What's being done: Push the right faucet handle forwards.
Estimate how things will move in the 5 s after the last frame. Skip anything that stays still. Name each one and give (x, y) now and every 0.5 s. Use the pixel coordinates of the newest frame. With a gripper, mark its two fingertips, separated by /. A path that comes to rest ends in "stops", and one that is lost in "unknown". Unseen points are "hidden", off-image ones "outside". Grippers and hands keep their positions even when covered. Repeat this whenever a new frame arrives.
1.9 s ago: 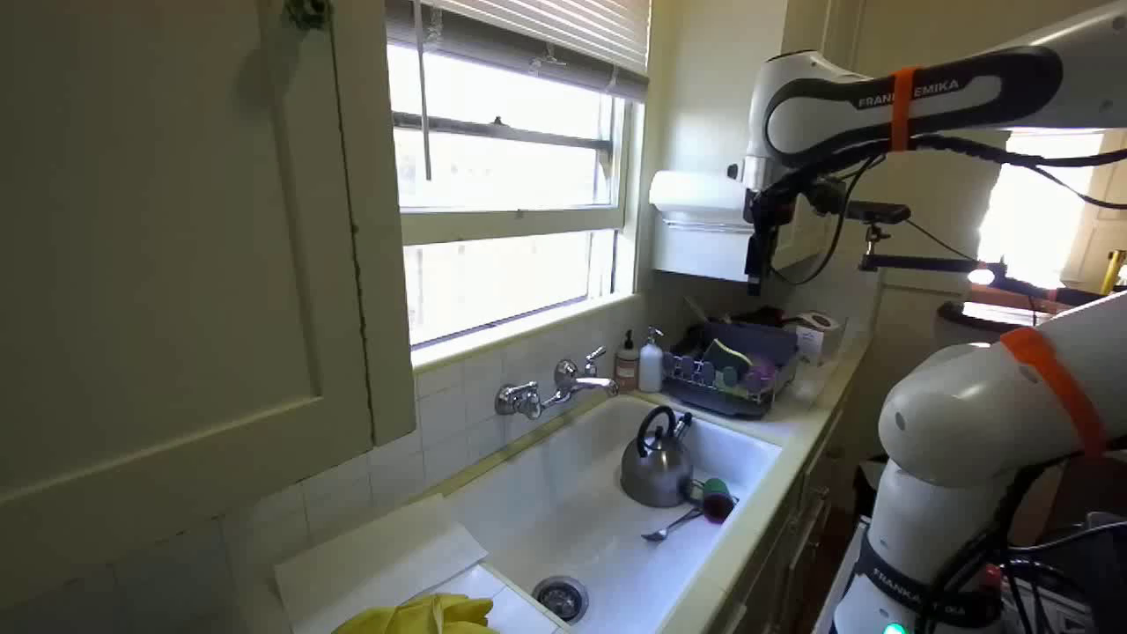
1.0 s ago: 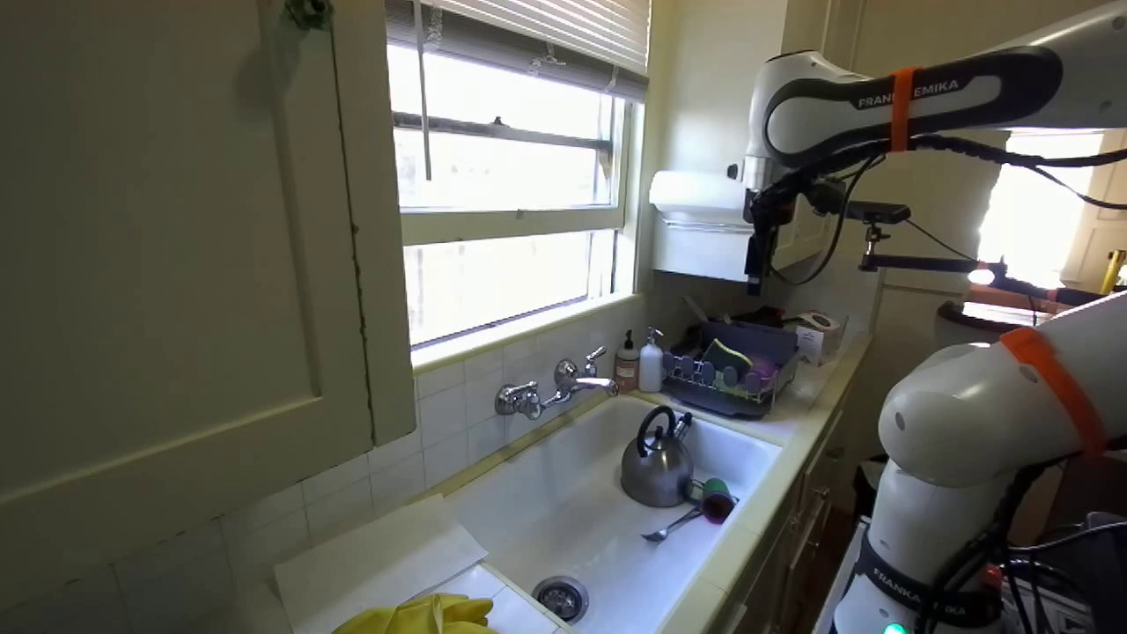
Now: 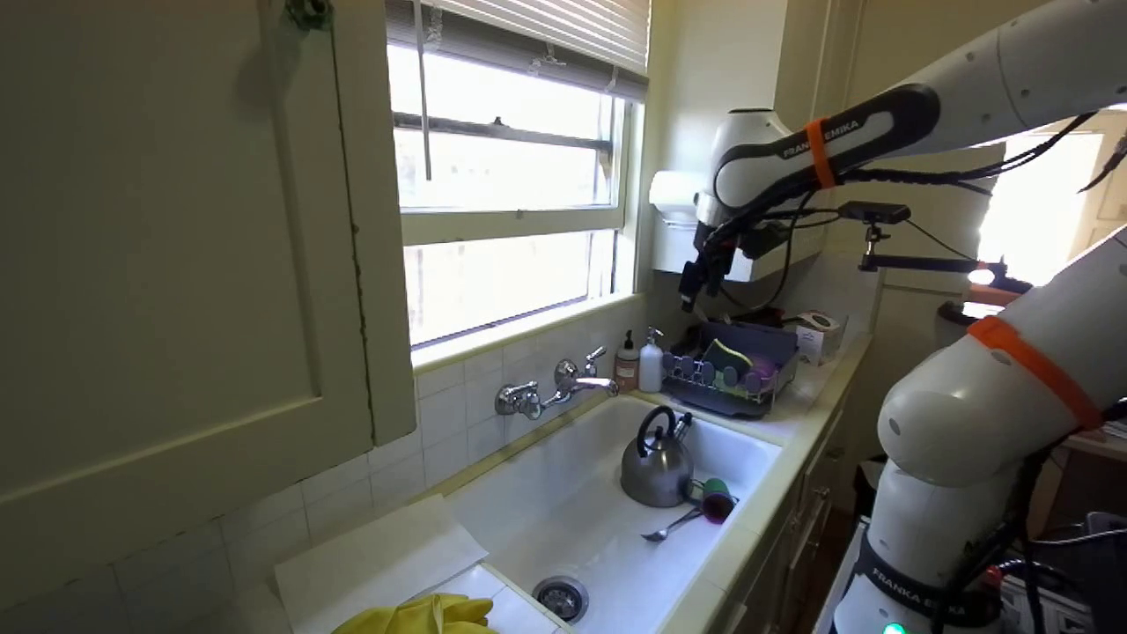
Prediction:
gripper: (711, 296)/(689, 311) (691, 317)/(667, 328) (688, 316)/(664, 327) (673, 310)/(648, 322) (650, 316)/(626, 328) (629, 323)/(605, 334) (623, 327)/(600, 338) (616, 333)/(593, 344) stops

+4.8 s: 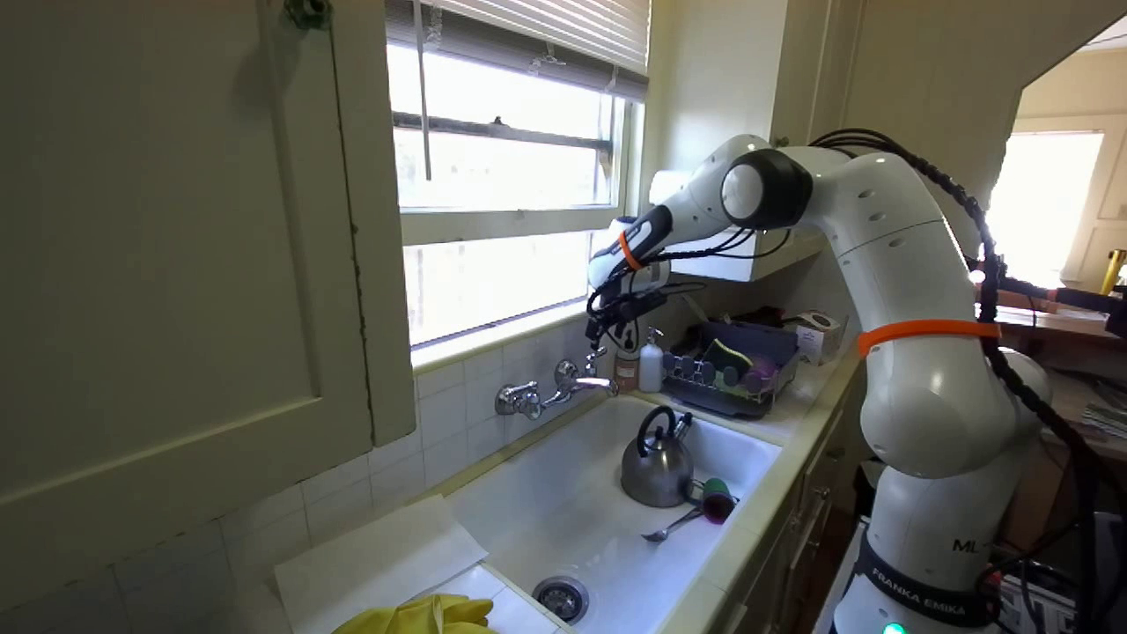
gripper: (618, 338)/(597, 350) (630, 346)/(609, 359) (639, 347)/(616, 357) (630, 333)/(606, 341) (617, 338)/(594, 346) (618, 342)/(596, 352) (619, 340)/(599, 352) (622, 341)/(603, 354) (630, 343)/(610, 356) (643, 340)/(623, 354) (649, 328)/(628, 341)

